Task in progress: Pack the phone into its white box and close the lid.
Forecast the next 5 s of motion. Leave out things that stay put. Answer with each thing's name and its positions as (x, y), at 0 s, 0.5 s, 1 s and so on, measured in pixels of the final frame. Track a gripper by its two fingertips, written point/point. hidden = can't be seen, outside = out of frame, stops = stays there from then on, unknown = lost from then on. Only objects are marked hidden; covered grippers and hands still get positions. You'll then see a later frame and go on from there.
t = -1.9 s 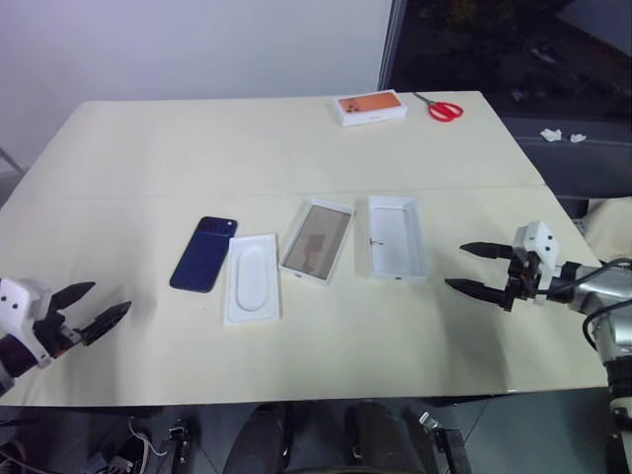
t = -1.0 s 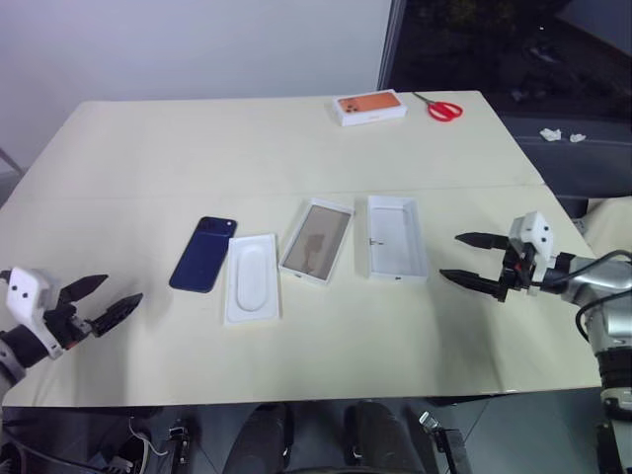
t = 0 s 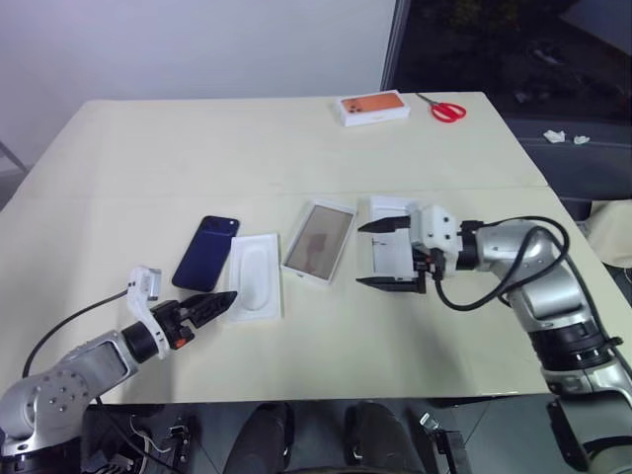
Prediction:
white insert tray: (253, 278) (258, 276) (261, 276) (265, 276) (232, 263) (226, 254) (226, 246) (243, 248) (290, 258) (316, 268) (316, 270)
white box base with brown interior: (317, 242) (323, 242) (326, 243) (327, 243) (322, 242) (321, 241) (319, 246) (317, 267) (317, 272) stops
left gripper: (219, 294)/(238, 292) (240, 285)/(250, 280) (247, 277)/(256, 272) (244, 282)/(248, 279) (211, 269)/(214, 266) (204, 259)/(207, 257) (205, 252)/(208, 249) (220, 254)/(223, 251) (267, 263)/(271, 260) (288, 258)/(293, 253) (268, 252)/(282, 247)
right gripper: (357, 229)/(355, 279) (347, 254)/(347, 257) (342, 250)/(342, 253) (340, 250)/(340, 253) (313, 246)/(308, 272) (303, 259)/(296, 284) (305, 277)/(301, 286) (302, 292)/(301, 320) (342, 255)/(337, 282) (351, 240)/(344, 266) (336, 244)/(331, 265)

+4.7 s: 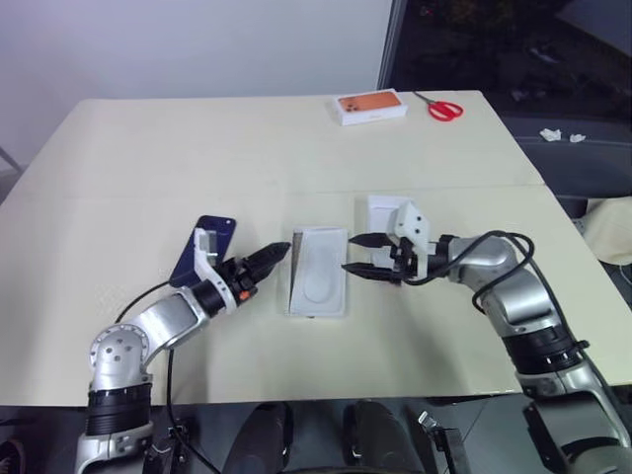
white insert tray: (319, 271) (315, 270) (310, 270) (309, 270) (309, 270) (309, 270) (309, 270) (309, 270) (303, 271) stops
white box base with brown interior: (317, 272) (313, 272) (310, 272) (309, 273) (309, 273) (309, 273) (309, 273) (309, 273) (303, 274) stops
left gripper: (283, 252)/(291, 243) (257, 252)/(276, 250) (231, 252)/(261, 256) (210, 252)/(249, 262) (213, 248)/(250, 259) (216, 245)/(251, 257) (196, 241)/(223, 249) (170, 235)/(175, 231) (177, 241)/(182, 237) (184, 245)/(189, 240) (188, 251)/(194, 246)
right gripper: (348, 240)/(341, 266) (329, 247)/(324, 265) (310, 253)/(308, 265) (297, 259)/(297, 265) (299, 262)/(299, 266) (300, 265)/(301, 268) (274, 244)/(275, 247) (230, 235)/(230, 239) (215, 251)/(215, 256) (216, 256)/(216, 261) (221, 260)/(221, 265)

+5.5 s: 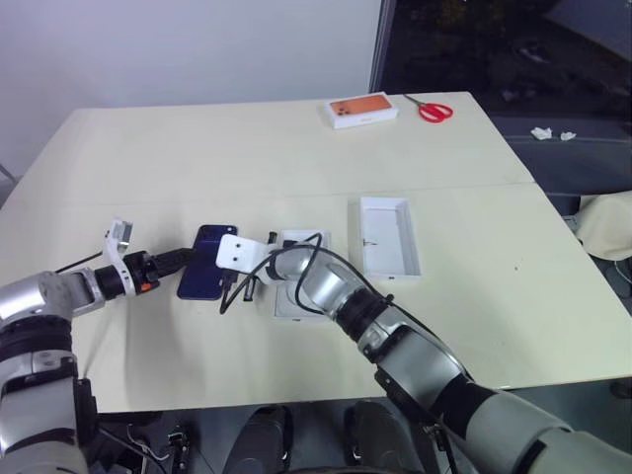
white insert tray: (303, 271) (303, 271) (303, 271) (303, 271) (303, 271) (303, 271) (303, 271) (303, 271) (305, 270) (300, 268) (286, 255)
white box base with brown interior: (303, 274) (303, 274) (303, 274) (303, 274) (303, 274) (303, 274) (303, 274) (303, 274) (305, 272) (300, 270) (286, 257)
left gripper: (193, 257)/(199, 251) (194, 264)/(200, 257) (205, 262)/(213, 253) (212, 260)/(218, 254) (210, 267)/(215, 262) (208, 274)/(212, 270) (207, 275)/(211, 271) (207, 277)/(211, 273) (213, 277)/(216, 273) (214, 278)/(218, 274) (209, 276)/(213, 272)
right gripper: (226, 264)/(226, 269) (230, 263)/(230, 268) (229, 263)/(229, 268) (225, 265)/(225, 270) (223, 266)/(223, 271) (222, 268)/(222, 273) (237, 267)/(236, 283) (265, 263)/(261, 298) (291, 284)/(291, 319) (296, 299)/(297, 316) (282, 284)/(279, 301)

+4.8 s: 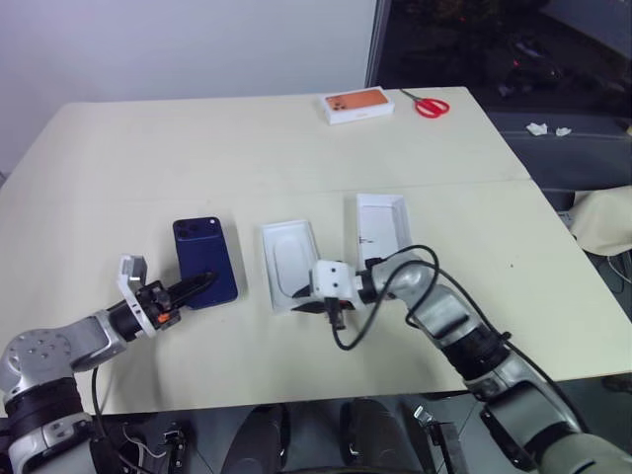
dark blue phone: (205, 263) (196, 255) (222, 248) (248, 240) (265, 239) (278, 240) stops
white insert tray: (293, 265) (275, 240) stops
white box base with brown interior: (293, 267) (275, 242) (277, 243) stops
left gripper: (213, 277)/(217, 274) (203, 273)/(207, 269) (227, 266)/(231, 262) (251, 259)/(255, 255) (268, 257)/(272, 253) (265, 249)/(274, 234) (258, 249)/(267, 236) (255, 247)/(262, 237) (251, 244)/(258, 239) (250, 244)/(255, 239) (248, 247)/(252, 243)
right gripper: (291, 296)/(290, 309) (268, 267)/(263, 288) (284, 250)/(278, 275) (301, 233)/(294, 262) (317, 224)/(308, 254) (318, 224)/(308, 254) (316, 223)/(306, 253) (301, 228)/(296, 246) (286, 233)/(285, 238) (290, 235)/(290, 238) (305, 238)/(305, 241)

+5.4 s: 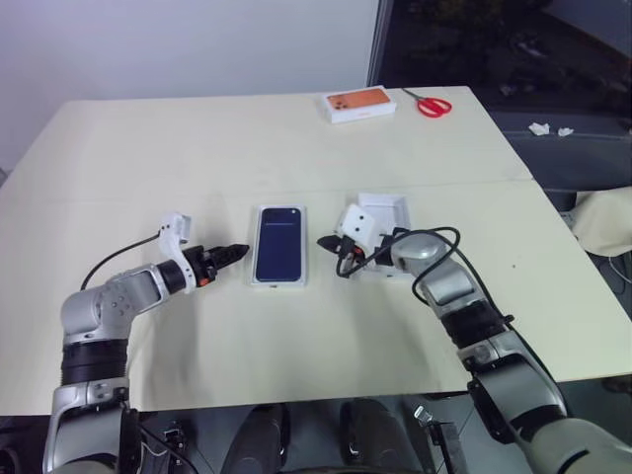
dark blue phone: (280, 244) (280, 244) (282, 244) (309, 243) (342, 242) (374, 249) (388, 254) (389, 257) stops
white insert tray: (279, 243) (279, 243) (282, 244) (309, 243) (342, 242) (374, 249) (388, 254) (389, 257) stops
white box base with brown interior: (279, 246) (279, 246) (282, 246) (309, 245) (342, 244) (374, 251) (388, 256) (389, 259) stops
white box lid: (387, 236) (387, 236) (389, 236) (406, 237) (427, 238) (447, 241) (450, 239) (449, 232) (447, 225) (446, 221) (448, 219)
left gripper: (247, 249)/(250, 246) (238, 246)/(252, 246) (231, 245)/(237, 245) (268, 247)/(271, 247) (315, 249)/(318, 250) (347, 254)/(350, 255) (360, 259)/(363, 260) (354, 257)/(362, 263) (344, 255)/(358, 266) (324, 248)/(343, 263) (289, 237)/(307, 252)
right gripper: (317, 240)/(317, 243) (315, 243)/(315, 246) (313, 246)/(313, 249) (337, 245)/(337, 248) (367, 243)/(367, 246) (400, 252)/(400, 255) (415, 258)/(415, 261) (420, 251)/(416, 264) (425, 241)/(415, 268) (437, 230)/(416, 260) (452, 234)/(429, 259)

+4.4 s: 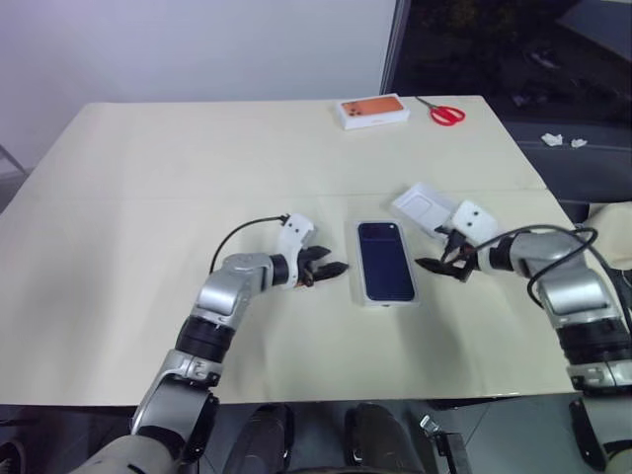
white box lid: (445, 221) (448, 219) (449, 217) (424, 193) (373, 175) (339, 216) (333, 238) (342, 244) (356, 248) (368, 251) (379, 254)
left gripper: (331, 250)/(350, 266) (296, 239)/(314, 254) (274, 230)/(293, 244) (268, 222)/(288, 236) (264, 218)/(281, 228) (276, 221)/(284, 225) (298, 230)/(301, 231) (321, 241)/(324, 242) (335, 245)/(338, 247) stops
right gripper: (434, 229)/(414, 261) (449, 233)/(427, 259) (456, 237)/(440, 252) (428, 216)/(424, 220) (376, 198)/(373, 200) (340, 238)/(337, 236) (333, 255)/(329, 252) (340, 256)/(335, 253) (361, 258)/(356, 254) (384, 245)/(380, 244) (406, 232)/(404, 234)

